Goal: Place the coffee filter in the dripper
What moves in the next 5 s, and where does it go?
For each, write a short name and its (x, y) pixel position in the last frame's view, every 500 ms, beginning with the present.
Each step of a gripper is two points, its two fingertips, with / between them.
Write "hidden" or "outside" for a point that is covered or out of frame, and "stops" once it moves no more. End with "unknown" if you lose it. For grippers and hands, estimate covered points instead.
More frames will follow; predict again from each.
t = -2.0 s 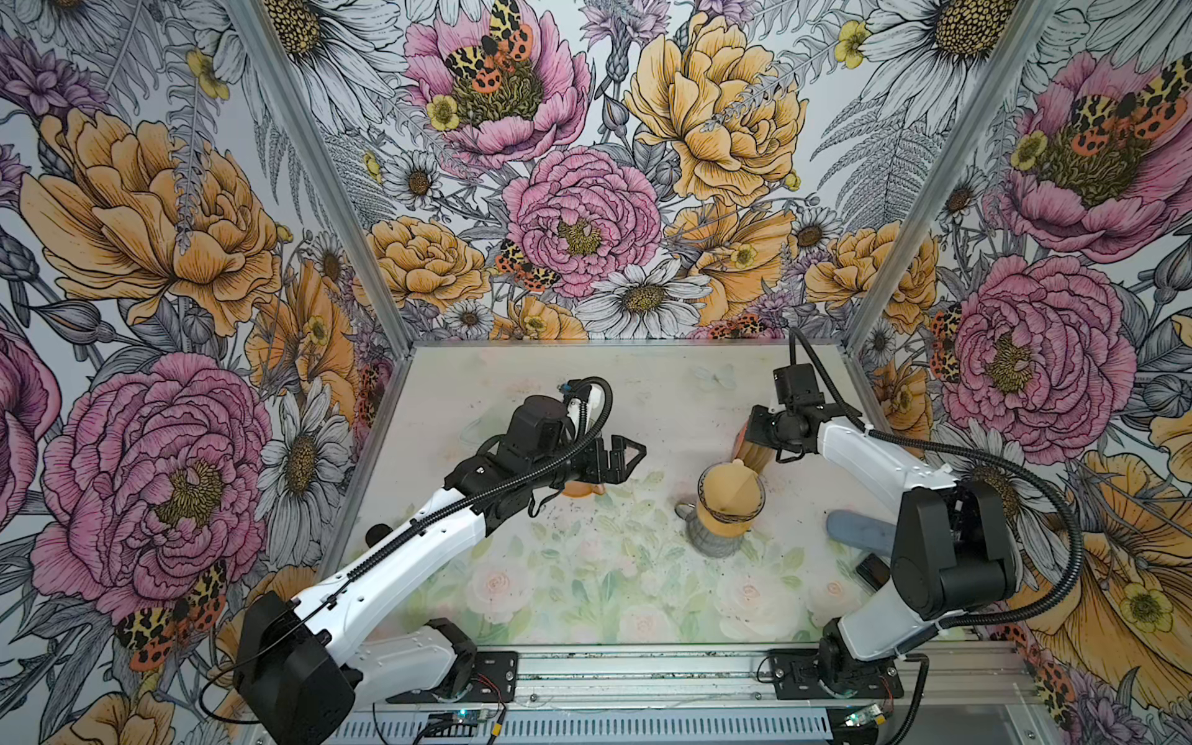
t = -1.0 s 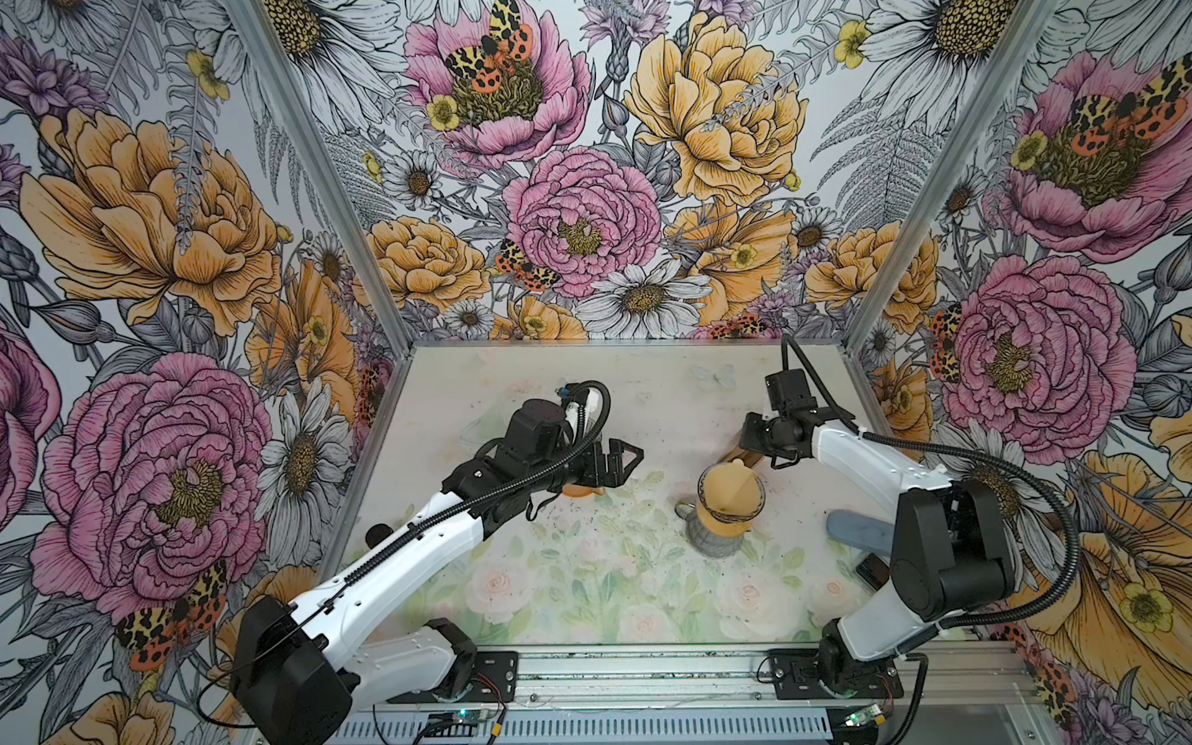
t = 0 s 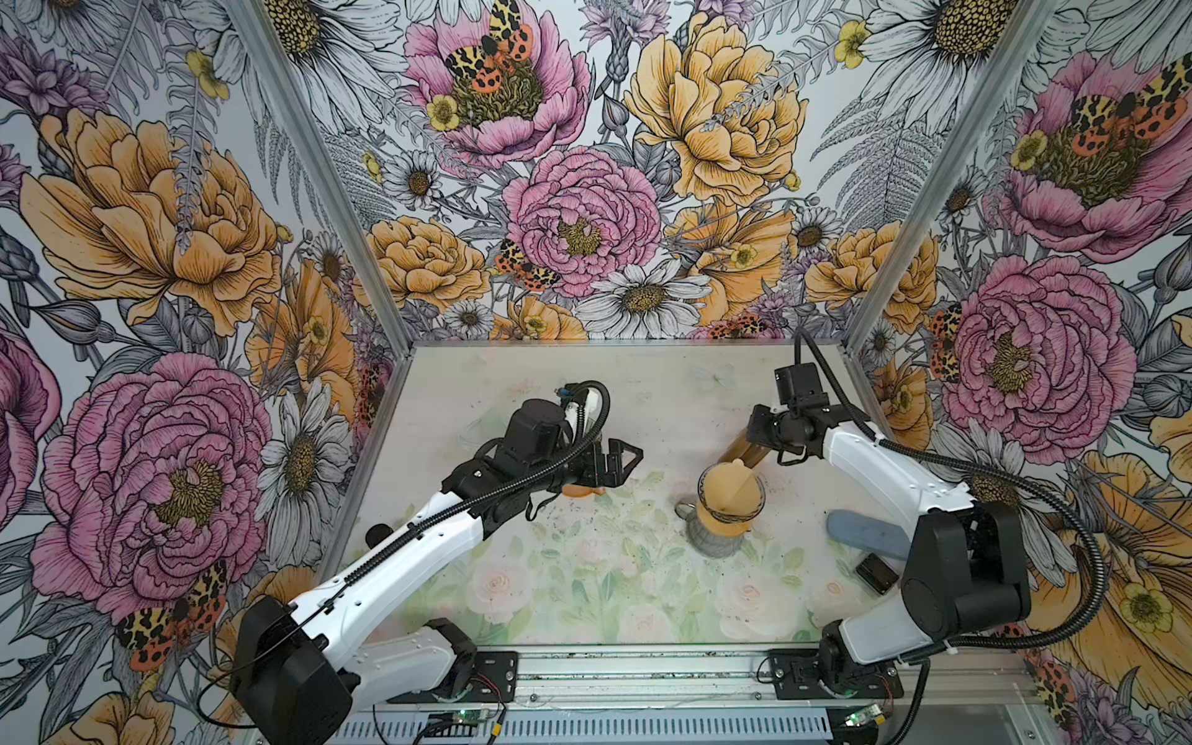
brown paper coffee filter: (743, 453) (747, 449) (743, 451) (743, 434) (739, 425) (730, 423) (719, 405) (682, 389) (628, 399) (596, 424) (590, 440)
robot's left gripper: (600, 451)/(641, 454) (600, 452)/(640, 455) (600, 453)/(640, 456) (599, 452)/(639, 455) (595, 452)/(635, 454) (591, 450)/(632, 451) (584, 450)/(624, 451) (559, 444)/(600, 443) (542, 443)/(584, 441) stops
robot's right gripper: (755, 431)/(759, 432) (755, 426)/(761, 428) (752, 433)/(757, 434) (765, 419)/(766, 420) (762, 413)/(763, 413) (742, 405)/(743, 405) (735, 377)/(736, 377) (695, 361)/(696, 361) (635, 369)/(636, 369) (597, 399)/(598, 399) (598, 408)/(602, 408)

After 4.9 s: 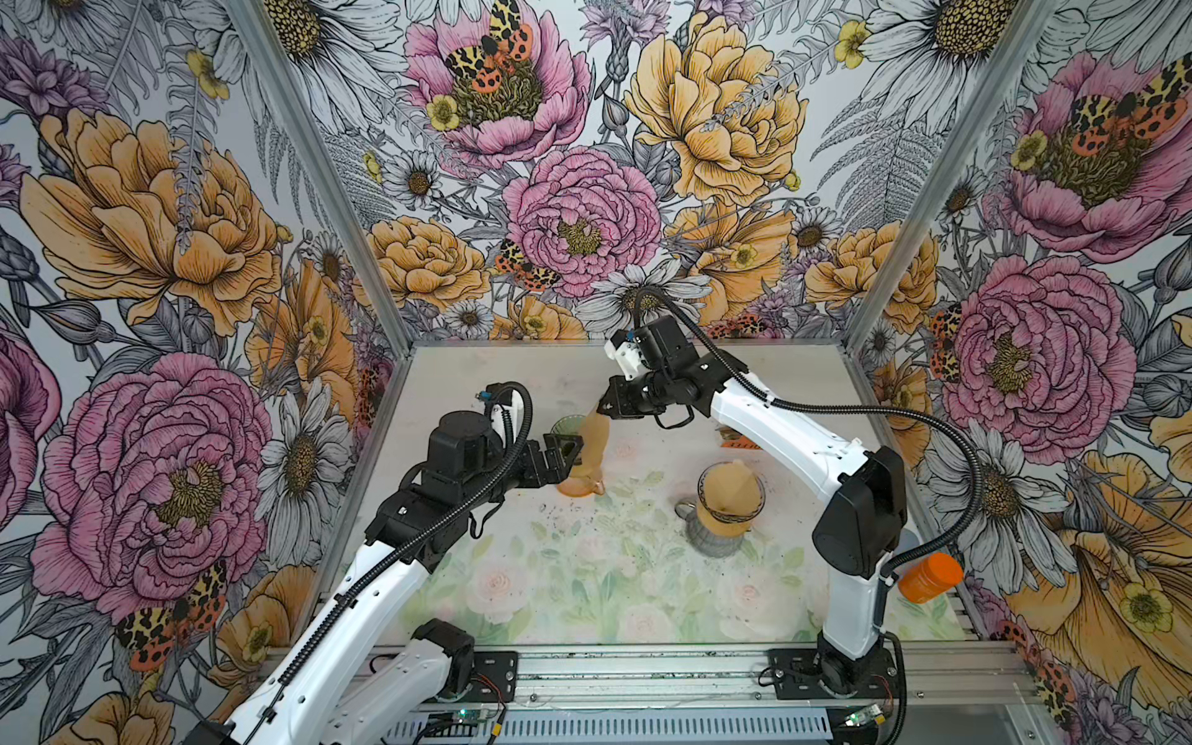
robot's left gripper: (539, 445)/(581, 441) (540, 449)/(582, 444) (532, 439)/(571, 433) (539, 430)/(562, 427) (550, 427)/(566, 426) (567, 428)/(581, 429) (581, 438)/(594, 440) stops
robot's right gripper: (598, 408)/(601, 408) (596, 408)/(605, 408) (598, 415)/(610, 413) (631, 426)/(652, 420) (645, 437)/(684, 426) (654, 438)/(695, 428) (670, 440)/(716, 430) stops

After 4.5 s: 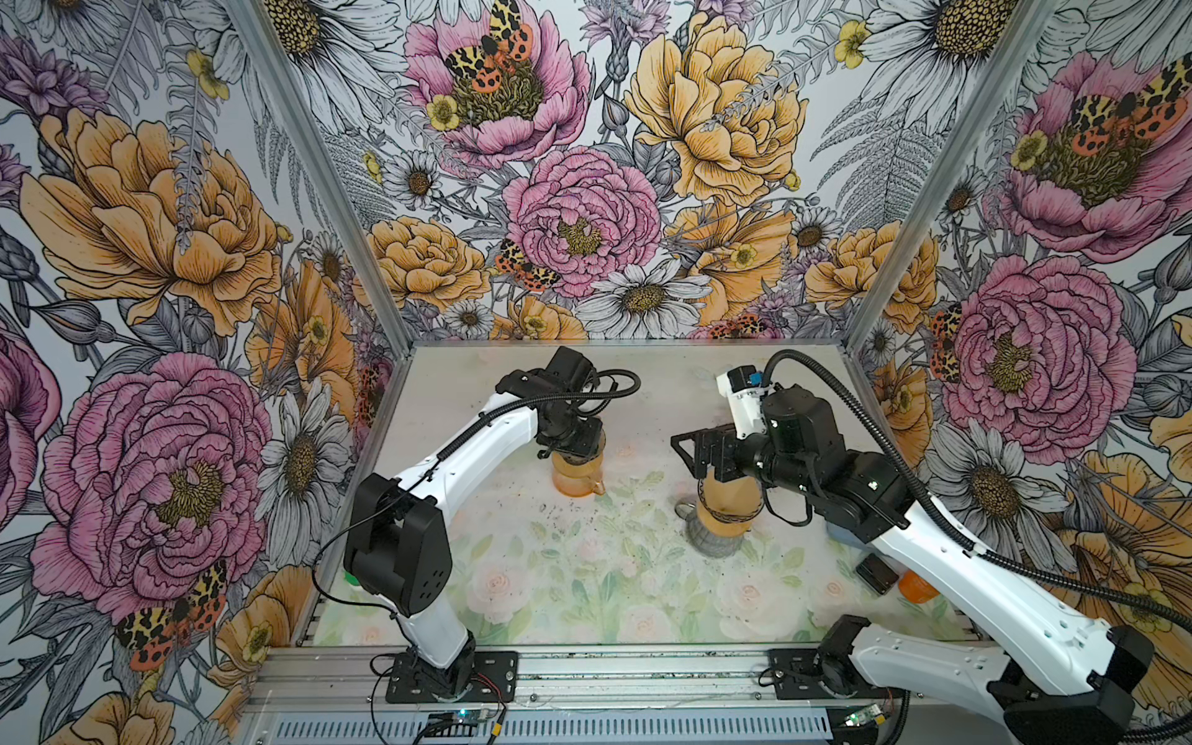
robot's left gripper: (581, 447)/(597, 451) (575, 440)/(594, 445) (561, 429)/(574, 431) (559, 425)/(567, 426) (566, 429)/(570, 430) (579, 423)/(583, 424) (585, 425)/(588, 426) (587, 431)/(589, 432) (587, 438)/(591, 439) (586, 435)/(594, 437) (577, 421)/(597, 427)

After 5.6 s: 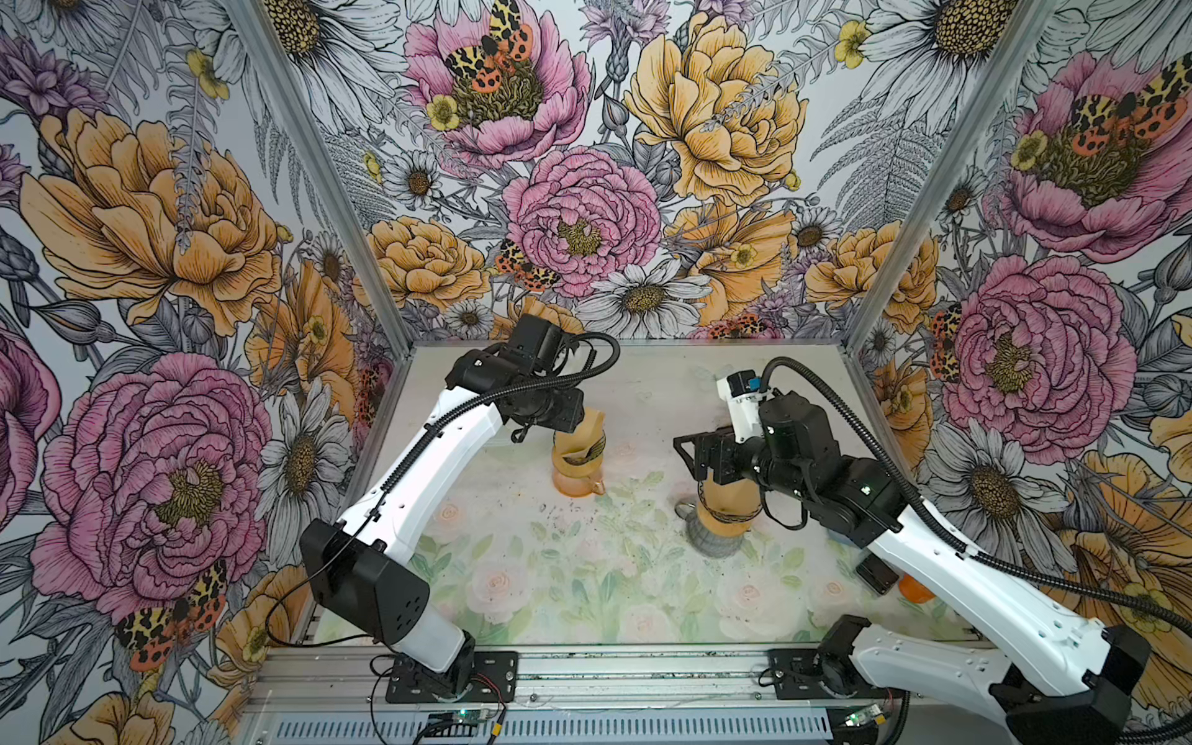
robot's left gripper: (561, 413)/(582, 418) (569, 417)/(587, 421) (576, 423)/(584, 426) (581, 431)/(585, 433) (578, 432)/(586, 434) (576, 437)/(586, 440) stops

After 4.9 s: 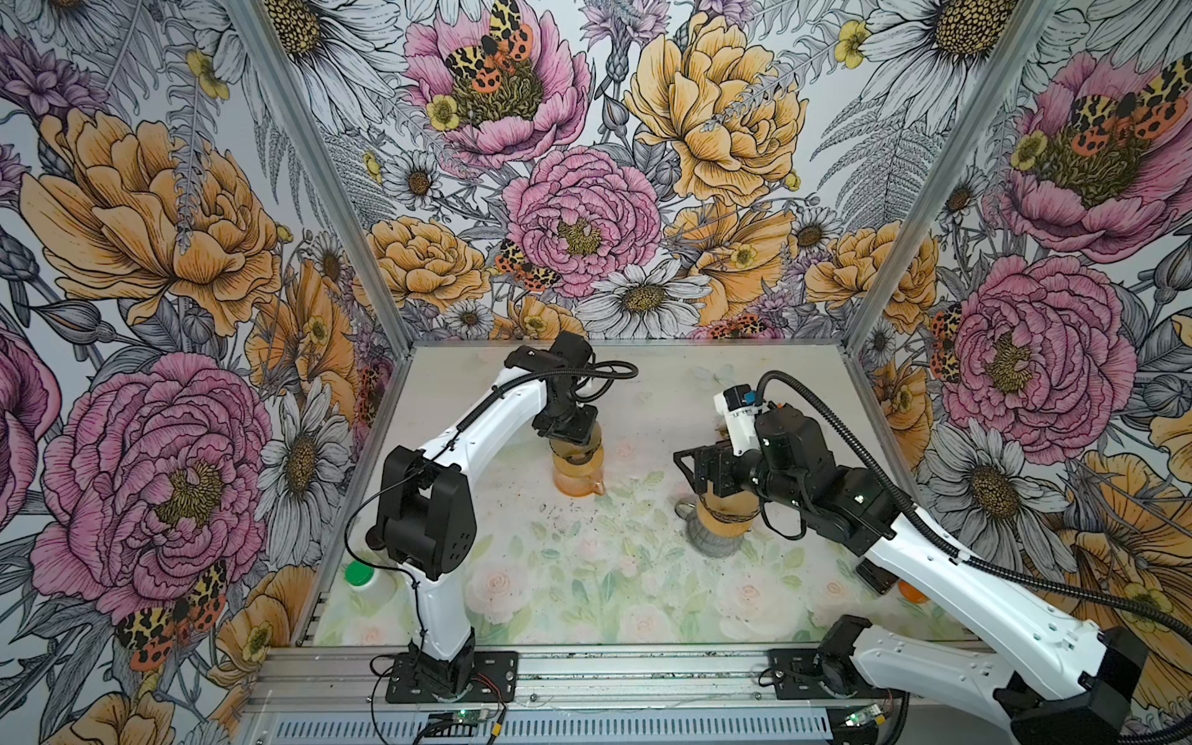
robot's left gripper: (569, 437)/(588, 442) (563, 427)/(587, 433) (530, 417)/(571, 418) (521, 432)/(564, 421) (530, 434)/(570, 422) (534, 438)/(574, 426) (529, 444)/(571, 432) stops
robot's right gripper: (675, 457)/(715, 447) (660, 462)/(700, 451) (611, 426)/(650, 419) (588, 421)/(629, 415) (584, 427)/(624, 421) stops

